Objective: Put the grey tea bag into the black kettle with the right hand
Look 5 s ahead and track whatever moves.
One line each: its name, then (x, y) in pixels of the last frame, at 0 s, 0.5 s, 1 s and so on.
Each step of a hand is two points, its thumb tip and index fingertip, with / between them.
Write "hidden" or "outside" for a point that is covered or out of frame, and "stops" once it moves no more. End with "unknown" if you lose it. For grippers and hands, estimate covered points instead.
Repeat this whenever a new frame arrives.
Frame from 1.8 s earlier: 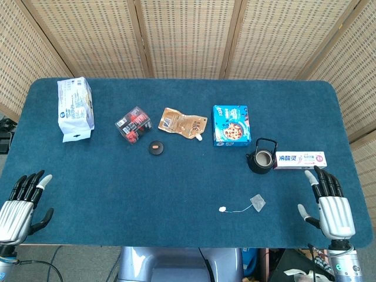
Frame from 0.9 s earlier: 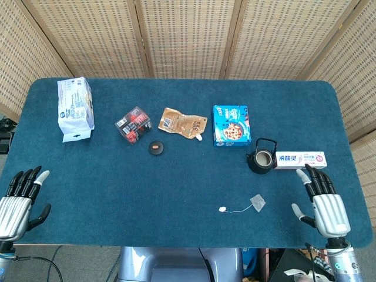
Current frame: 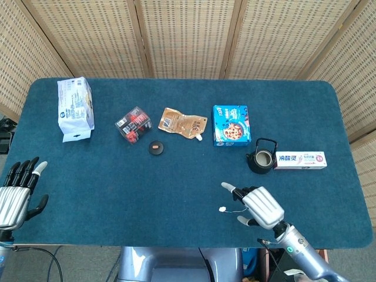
right robot hand: (239, 217)/(223, 184) (229, 214)/(214, 190) (227, 216)/(215, 198) (225, 217)/(216, 205) (226, 216)/(220, 206) (225, 214)/(220, 205) (224, 213)/(219, 205) stops

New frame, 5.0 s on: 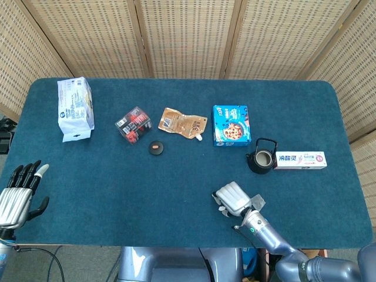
grey tea bag: (258, 203) (258, 203) (258, 203) hidden (234, 183) (240, 179) (239, 164) (256, 156) (260, 154) (257, 153) (264, 154)
right robot hand: (223, 211)/(220, 204) (220, 206)/(219, 204) (219, 205)/(218, 203) (222, 197)/(220, 195) (232, 181)/(230, 179) (240, 166)/(238, 164) (249, 152)/(248, 151) (264, 142)/(263, 140) (276, 142)/(274, 139) (282, 142)/(281, 139) (284, 142)/(283, 140)

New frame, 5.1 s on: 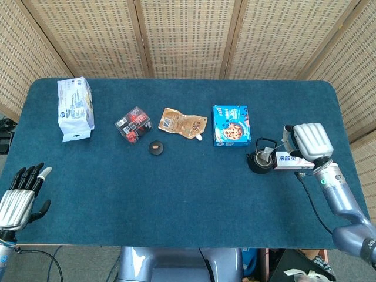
right robot hand: (285, 143)/(283, 140) (277, 150)/(276, 147) (265, 163)/(260, 157) (256, 169)/(253, 161) (252, 171)/(249, 156) (259, 170)/(260, 159) (266, 168)/(266, 157) (267, 169)/(268, 159) (265, 168)/(265, 158) stops

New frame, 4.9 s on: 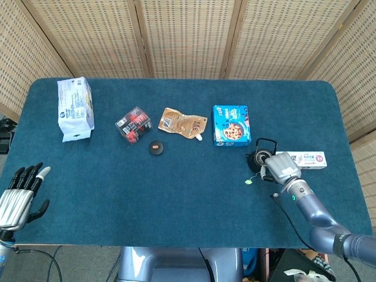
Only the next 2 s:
left robot hand: (48, 201)/(49, 168) (48, 201)/(50, 169) (48, 202)/(50, 169) (51, 205)/(52, 172) (50, 208)/(50, 175)
right robot hand: (263, 167)/(263, 158) (265, 167)/(266, 158) (270, 162)/(268, 150) (281, 166)/(281, 148) (291, 179)/(294, 158)

